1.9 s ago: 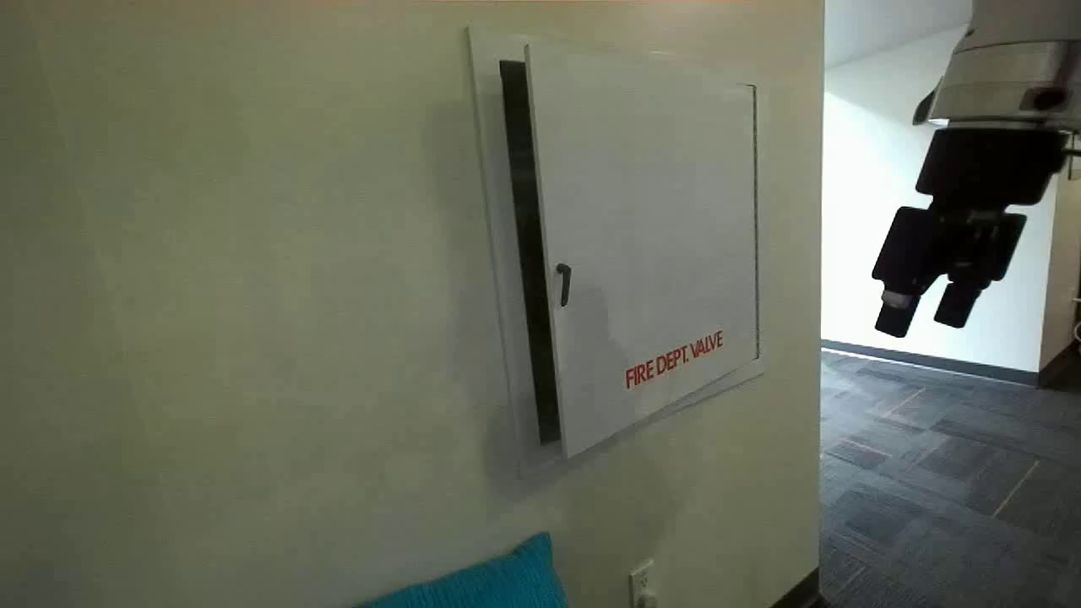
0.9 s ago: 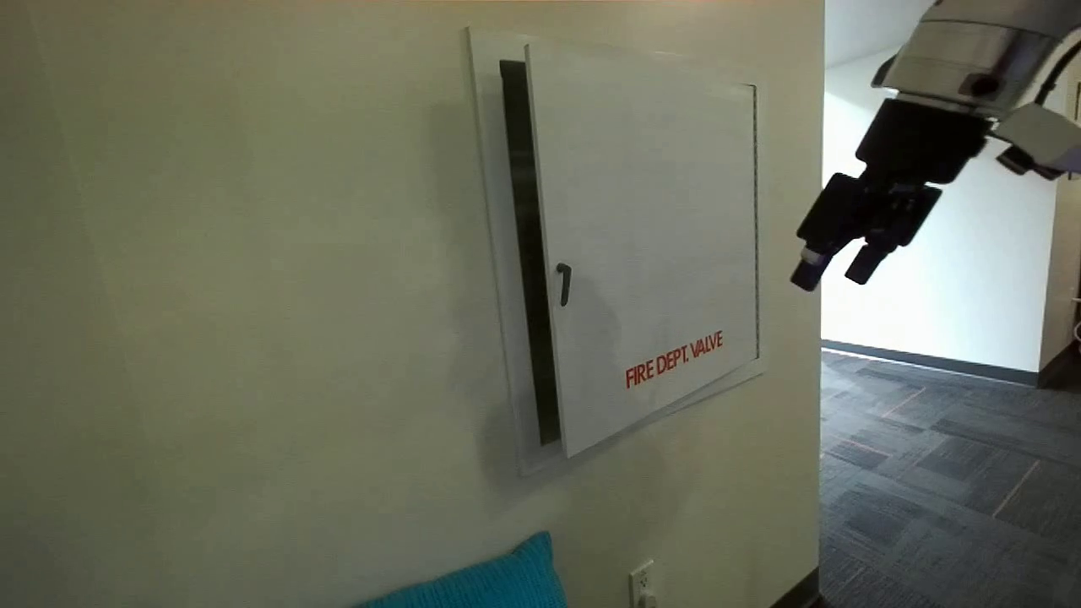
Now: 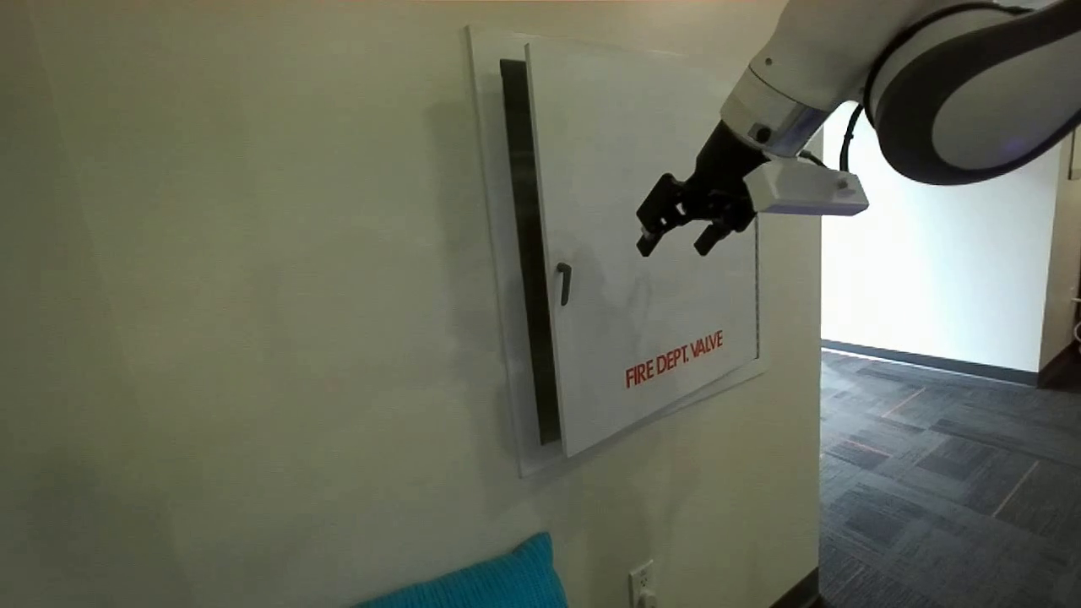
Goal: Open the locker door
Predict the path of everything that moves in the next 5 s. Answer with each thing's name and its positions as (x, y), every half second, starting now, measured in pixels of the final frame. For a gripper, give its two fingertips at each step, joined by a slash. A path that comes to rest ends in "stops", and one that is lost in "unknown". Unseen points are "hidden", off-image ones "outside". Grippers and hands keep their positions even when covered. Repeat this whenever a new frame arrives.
gripper: (696, 248)/(645, 249) (689, 249)/(638, 252) (658, 260)/(608, 261) (621, 281)/(569, 277) (608, 282)/(556, 278) (611, 279)/(561, 275) (607, 270)/(559, 265) (597, 277)/(560, 273) (592, 278)/(559, 275) (568, 276)/(562, 275) (570, 276)/(564, 275)

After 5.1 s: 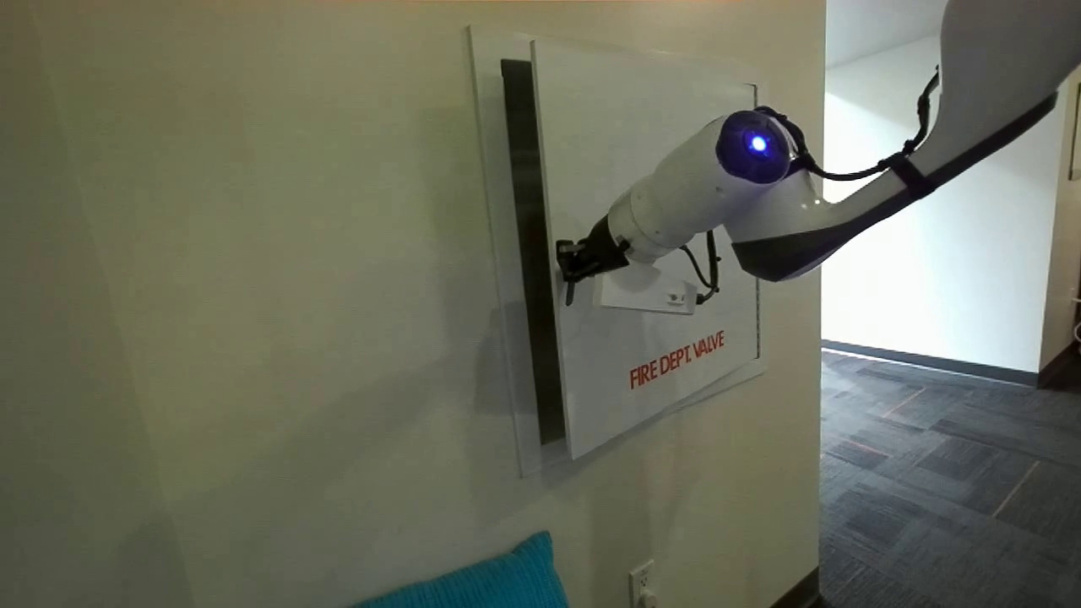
white locker door: (652, 236) (666, 236) (685, 235) (709, 235) (735, 235) (759, 235) (769, 235) stops
gripper: (574, 276)/(567, 275) (598, 278)/(592, 277) (639, 279)/(632, 278) (683, 280)/(677, 278) (726, 280)/(720, 278) (788, 278)/(783, 275) (834, 200)/(809, 184) (904, 240)/(860, 222) (936, 328)/(892, 328) (905, 371)/(868, 384) (831, 365)/(792, 385)

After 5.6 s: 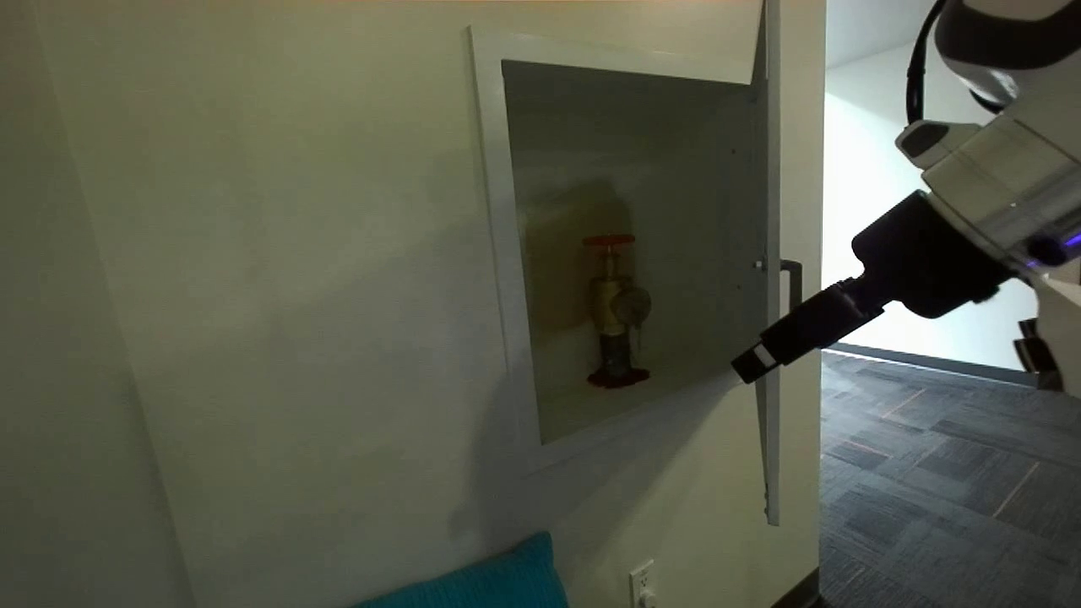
white locker door: (768, 235) (768, 235) (768, 235) (768, 235) (768, 235) (768, 235) (775, 234) (786, 233) (821, 232) (879, 229) (937, 228)
gripper: (782, 351)/(743, 374) (780, 389)/(743, 427) (762, 406)/(726, 460) (730, 400)/(707, 439) (729, 419)/(726, 425) (731, 406)/(731, 407) (750, 368)/(750, 368) (780, 367)/(780, 368) (844, 369)/(844, 369) (944, 366)/(943, 367) (1075, 308)/(1075, 309)

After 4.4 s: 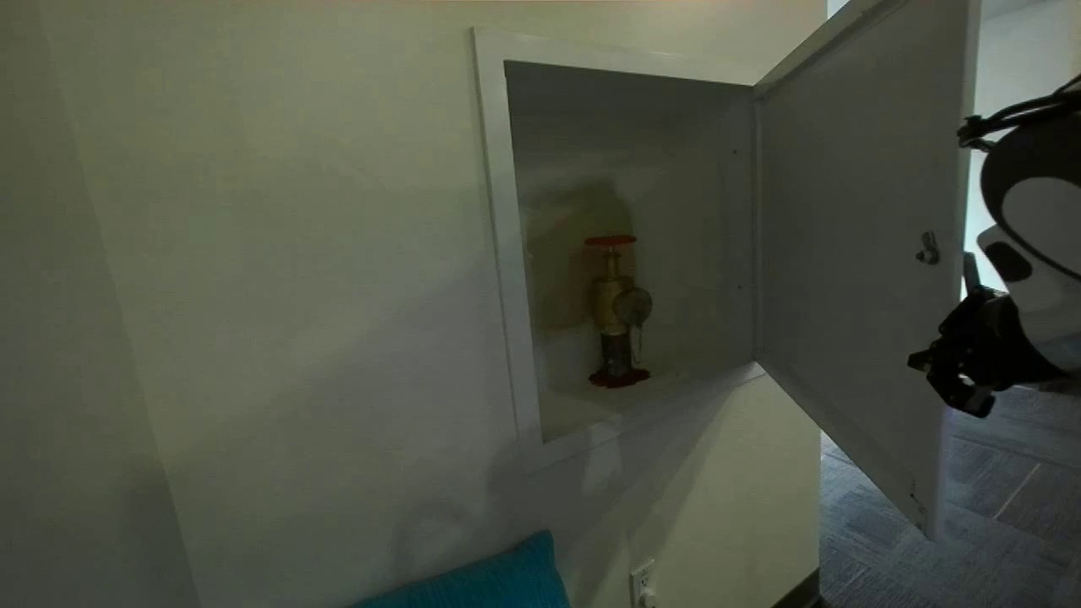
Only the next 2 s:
white locker door: (865, 230) (932, 228) (954, 226) stops
gripper: (920, 368)/(920, 369) (1046, 315)/(1045, 316) outside outside outside

